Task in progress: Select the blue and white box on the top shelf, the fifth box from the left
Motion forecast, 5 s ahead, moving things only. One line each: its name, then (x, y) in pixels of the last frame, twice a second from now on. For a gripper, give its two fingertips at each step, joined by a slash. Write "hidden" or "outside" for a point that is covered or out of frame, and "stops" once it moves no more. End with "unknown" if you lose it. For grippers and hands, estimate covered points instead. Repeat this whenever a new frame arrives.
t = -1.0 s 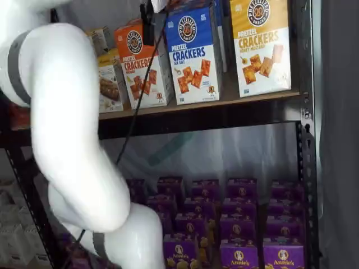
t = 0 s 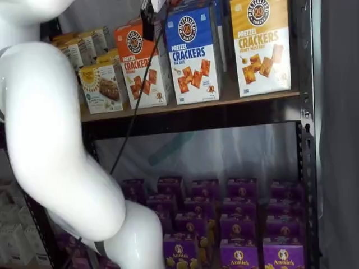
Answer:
blue and white pretzel cracker box: (193, 54) (193, 54) (193, 54) (193, 54) (193, 54) (193, 54) (193, 55) (192, 55) (192, 56) (189, 56) (183, 59)
robot gripper: (148, 41)/(156, 37) (155, 27)/(163, 25) (170, 28)/(176, 26) (174, 29)/(180, 26) (178, 30)/(184, 27) (182, 30)/(188, 27) (182, 33)/(188, 31) (183, 36)/(187, 34) (183, 36)/(187, 34) (180, 36)/(185, 34) (173, 36)/(179, 35)

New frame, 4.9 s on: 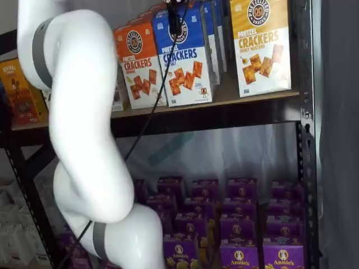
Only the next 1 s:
blue and white pretzel cracker box: (184, 57) (177, 66) (175, 77)
robot gripper: (175, 35)/(180, 33) (167, 43)/(172, 41) (163, 53)/(169, 51)

